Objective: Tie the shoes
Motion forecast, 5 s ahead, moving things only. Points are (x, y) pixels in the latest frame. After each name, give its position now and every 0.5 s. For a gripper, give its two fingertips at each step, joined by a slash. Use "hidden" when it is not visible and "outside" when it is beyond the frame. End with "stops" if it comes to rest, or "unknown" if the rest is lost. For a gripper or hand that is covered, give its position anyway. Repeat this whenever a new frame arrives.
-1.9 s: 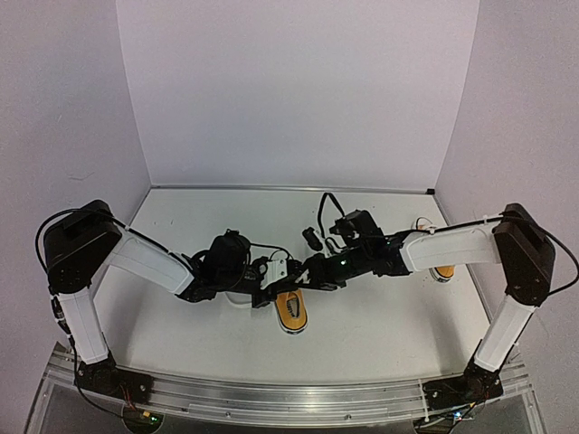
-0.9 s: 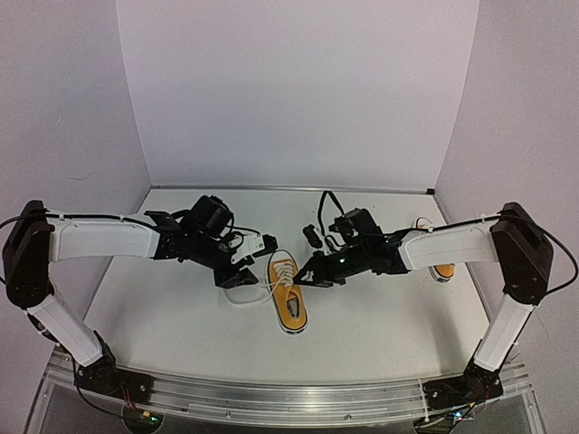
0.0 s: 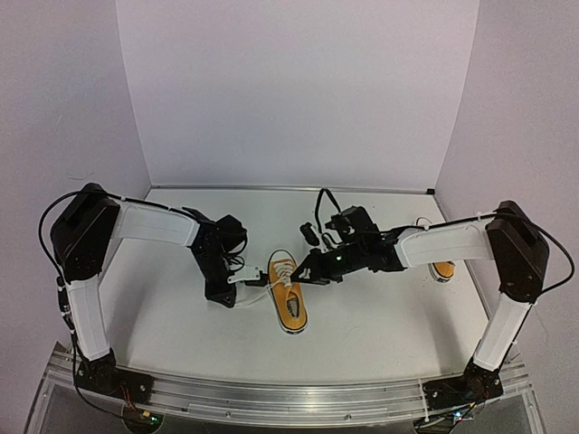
left gripper: (232, 306)/(233, 307) (263, 314)/(263, 316) (305, 294)/(308, 302) (286, 267)/(296, 283) (251, 236)/(263, 251) (245, 237)/(261, 253) (258, 257)/(268, 273) (262, 275)/(272, 291) (263, 277)/(272, 291) (266, 281)/(269, 288) (267, 284)/(267, 286)
right gripper: (289, 278)/(290, 280) (288, 275)/(289, 277) (292, 271)/(292, 274) (283, 271)/(284, 274) (265, 277)/(266, 281) (256, 282)/(257, 286) (282, 256)/(284, 260) (279, 268)/(282, 273) (278, 278)/(282, 283) (283, 278)/(285, 281) (289, 278)/(291, 280)

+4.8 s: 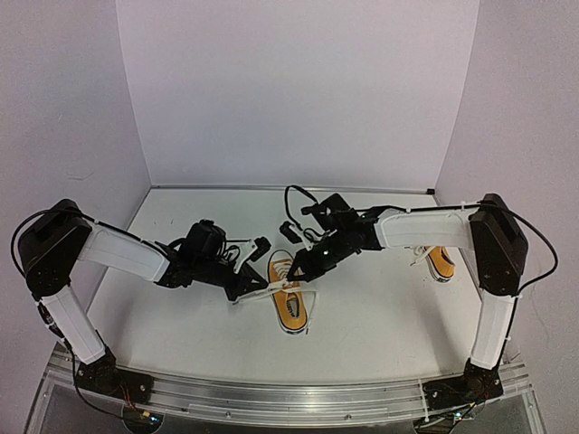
left gripper: (268, 283)/(268, 286) (266, 285)/(266, 288) (269, 265)/(272, 276) (278, 270)/(280, 283) (287, 279)/(289, 293) (288, 284)/(288, 288) (289, 279)/(289, 282) (290, 278)/(290, 281) stops
right gripper: (287, 278)/(289, 280) (295, 278)/(296, 280) (290, 274)/(291, 277) (289, 274)/(290, 277) (289, 274)/(290, 277) (289, 274)/(290, 277) (289, 275)/(289, 278) (288, 274)/(289, 277) (290, 272)/(291, 275) (296, 267)/(298, 271) (299, 271)/(300, 276)

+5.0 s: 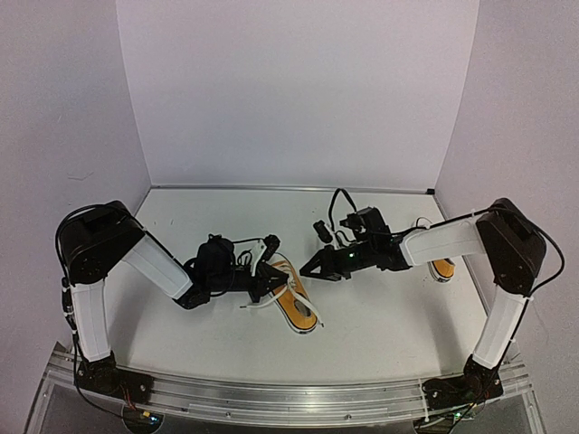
left gripper: (289, 275)/(289, 278) (290, 276)/(289, 278) (290, 276)/(289, 278) (290, 276)/(289, 278) (288, 273)/(287, 279) (284, 272)/(284, 281) (281, 270)/(282, 283) (278, 270)/(280, 284) (281, 276)/(281, 281) (274, 282)/(274, 284) (271, 281)/(271, 284)
right gripper: (299, 271)/(300, 276) (294, 281)/(296, 284) (291, 279)/(293, 282) (291, 282)/(293, 285) (290, 280)/(292, 283) (289, 280)/(291, 283) (288, 279)/(290, 282) (288, 278)/(290, 282) (291, 278)/(293, 281) (307, 277)/(308, 280) (318, 280)/(319, 283)

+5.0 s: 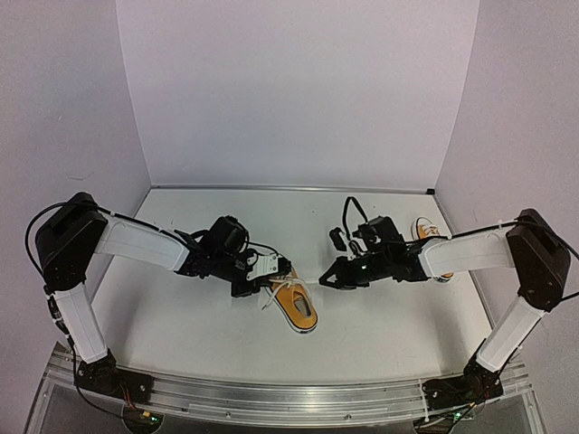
left gripper: (271, 281)/(271, 284) (269, 280)/(269, 283) (267, 280)/(267, 283) (267, 282)/(267, 284) (262, 277)/(264, 284) (256, 271)/(260, 287) (253, 284)/(259, 305) (263, 294)/(269, 315) (273, 291)/(278, 311) (275, 293)/(280, 312) (276, 296)/(280, 314)
right gripper: (318, 280)/(319, 283) (316, 280)/(317, 283) (315, 280)/(316, 283) (316, 282)/(317, 284) (313, 281)/(314, 285) (310, 280)/(311, 284) (303, 290)/(305, 295) (296, 293)/(298, 299) (295, 292)/(297, 297) (294, 289)/(297, 293) (287, 295)/(290, 300)

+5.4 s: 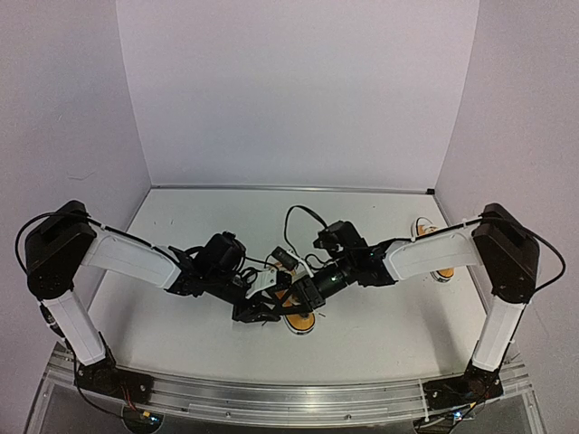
left gripper: (276, 301)/(280, 318) (274, 304)/(276, 323) (269, 301)/(272, 321) (264, 299)/(267, 319) (260, 297)/(263, 317) (265, 303)/(268, 314) (280, 315)/(280, 323) (285, 315)/(286, 323) (308, 293)/(311, 301) (316, 283)/(320, 303) (297, 282)/(304, 300)
right gripper: (272, 309)/(276, 315) (300, 277)/(302, 281) (297, 280)/(299, 284) (291, 286)/(293, 289) (285, 289)/(288, 293) (281, 284)/(283, 288) (276, 278)/(278, 282) (273, 272)/(275, 277) (310, 240)/(312, 244) (324, 241)/(325, 246) (312, 271)/(314, 276)

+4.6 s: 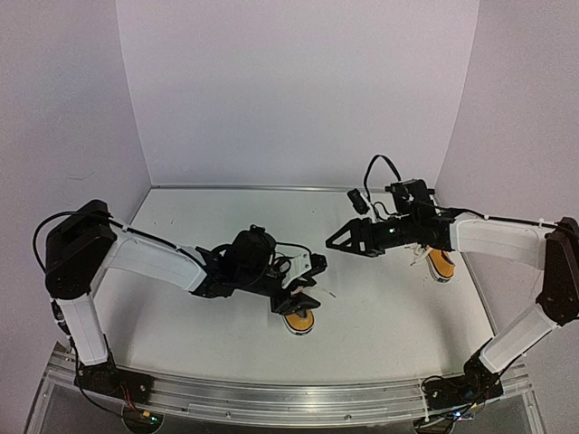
left gripper: (317, 282)/(321, 304) (294, 281)/(301, 299) (278, 289)/(285, 301) (267, 287)/(275, 303) (264, 276)/(271, 297) (265, 274)/(270, 294) (265, 283)/(269, 294) (265, 285)/(267, 289) (262, 284)/(264, 287) (262, 282)/(263, 286) (258, 268)/(265, 280)
right gripper: (326, 241)/(327, 247) (310, 276)/(312, 280) (301, 288)/(303, 292) (300, 281)/(302, 285) (299, 273)/(300, 278) (295, 271)/(297, 276) (295, 276)/(297, 280) (301, 281)/(303, 283) (308, 284)/(310, 287) (311, 284)/(312, 287) (306, 264)/(308, 269)

